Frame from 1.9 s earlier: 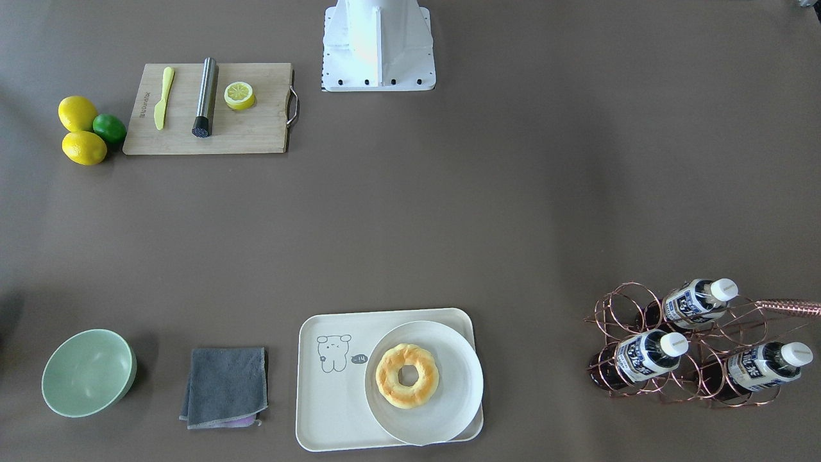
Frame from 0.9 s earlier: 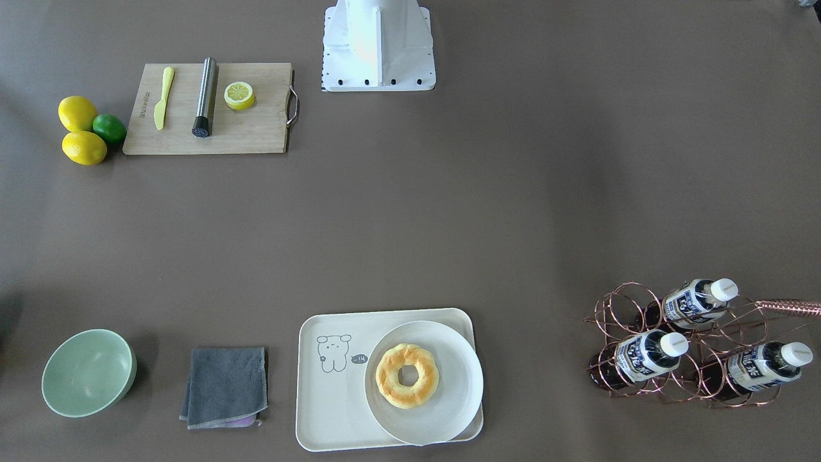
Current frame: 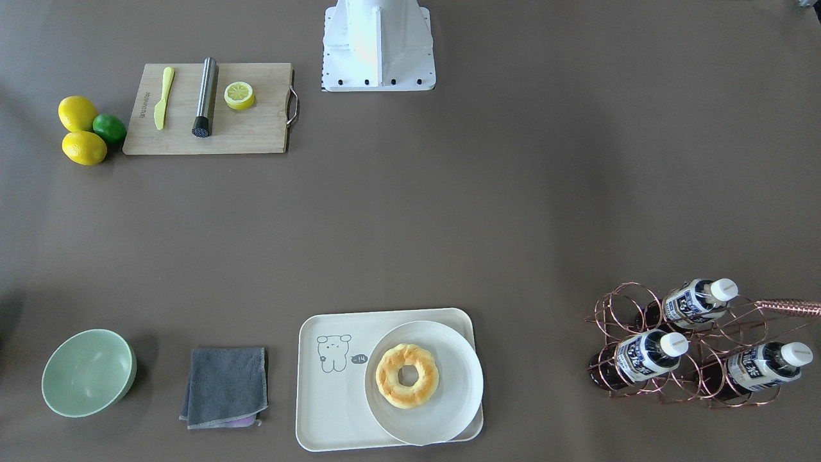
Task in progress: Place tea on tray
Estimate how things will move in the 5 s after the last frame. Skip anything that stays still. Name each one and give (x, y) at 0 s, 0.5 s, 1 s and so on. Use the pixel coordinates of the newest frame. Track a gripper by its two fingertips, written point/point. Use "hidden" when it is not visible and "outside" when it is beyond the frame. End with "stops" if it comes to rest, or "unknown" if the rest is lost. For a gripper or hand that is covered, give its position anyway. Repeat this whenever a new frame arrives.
robot's left gripper: outside outside outside outside outside outside outside/(772, 162) (806, 221)/(738, 202) (807, 257)/(742, 245) (762, 271)/(701, 264) (754, 295)/(697, 289)

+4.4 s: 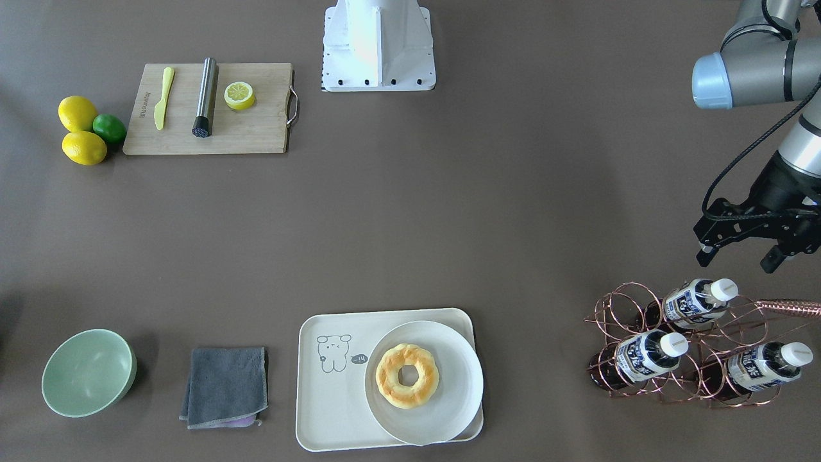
tea bottle with white cap: (688, 305) (688, 305) (688, 305) (688, 305) (688, 305) (692, 306) (711, 303) (745, 290) (732, 257) (702, 218) (633, 197)
robot's left gripper: (765, 269)/(703, 263) (755, 293)/(698, 286) (739, 305)/(699, 299) (735, 304)/(704, 300) (738, 296)/(709, 292) (733, 294)/(712, 291) (760, 296)/(738, 294) (809, 281)/(784, 278) outside (806, 175)/(778, 172) (698, 166)/(674, 163)

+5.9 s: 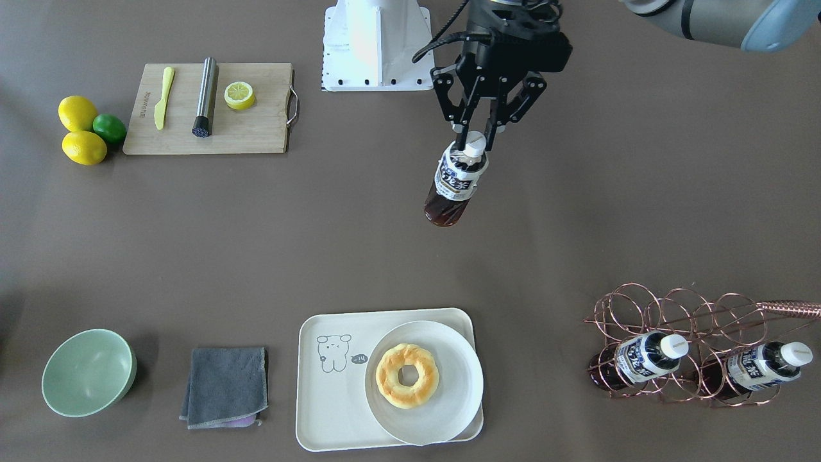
tea bottle with white cap: (455, 182) (416, 183) (381, 184) (380, 190) stops
robot's left gripper: (488, 150)/(465, 149) (420, 144)/(399, 143) (396, 155)/(376, 154) (392, 164)/(373, 163) (395, 165)/(376, 163) (409, 159)/(362, 156) (418, 153)/(365, 147) (459, 175)/(404, 171) (597, 208)/(542, 201) (771, 204)/(710, 199) outside
robot's right gripper: outside outside outside outside outside outside outside outside outside outside (86, 222)/(30, 225)

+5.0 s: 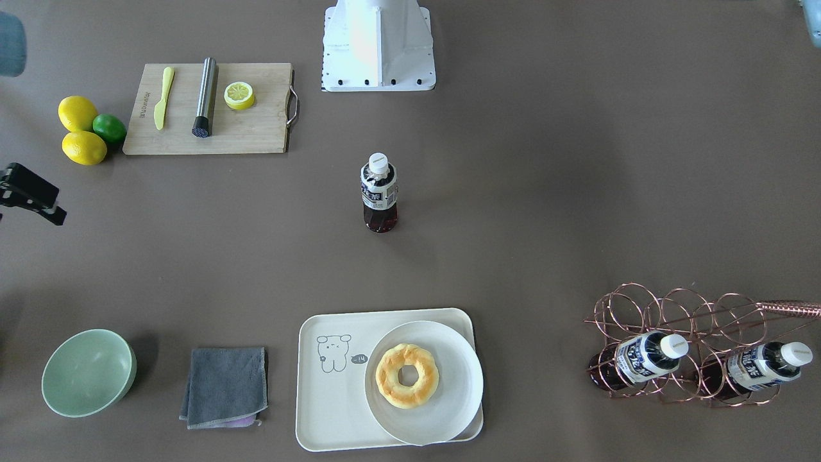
tea bottle with white cap: (380, 194) (380, 194) (380, 194) (380, 194) (380, 194) (380, 194) (380, 194) (379, 195) (379, 197) (366, 212) (347, 235)
robot's right gripper: (79, 223)/(23, 226) (252, 185)/(194, 187) (337, 146)/(279, 148) (388, 137)/(333, 137) (397, 153)/(343, 152) (404, 155)/(351, 154) (405, 165)/(360, 165) (401, 171)/(368, 171) (394, 173)/(375, 173) (381, 185)/(360, 184) (336, 239)/(312, 239)

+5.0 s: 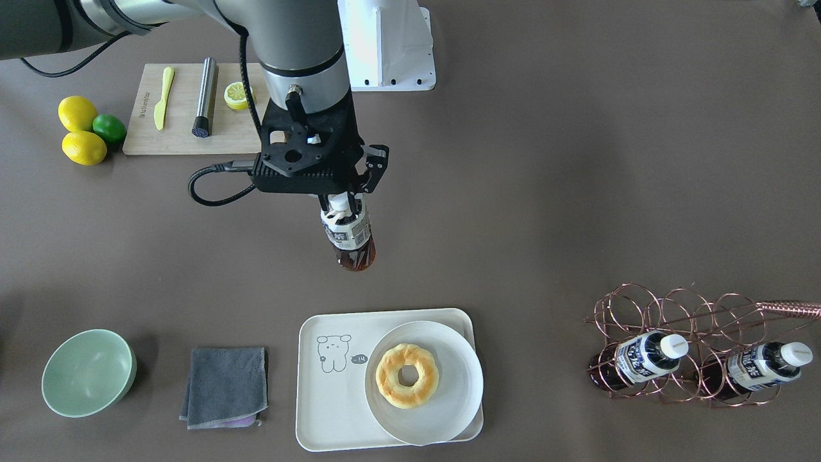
tea bottle with white cap: (348, 232) (329, 307) (312, 373) stops
robot's right gripper: (339, 236)/(315, 235) (294, 333)/(269, 333) (321, 357)/(297, 358) (332, 353)/(309, 353) (332, 357)/(308, 357) (352, 352)/(290, 352) (325, 277)/(254, 277) (146, 252)/(74, 252) outside outside outside

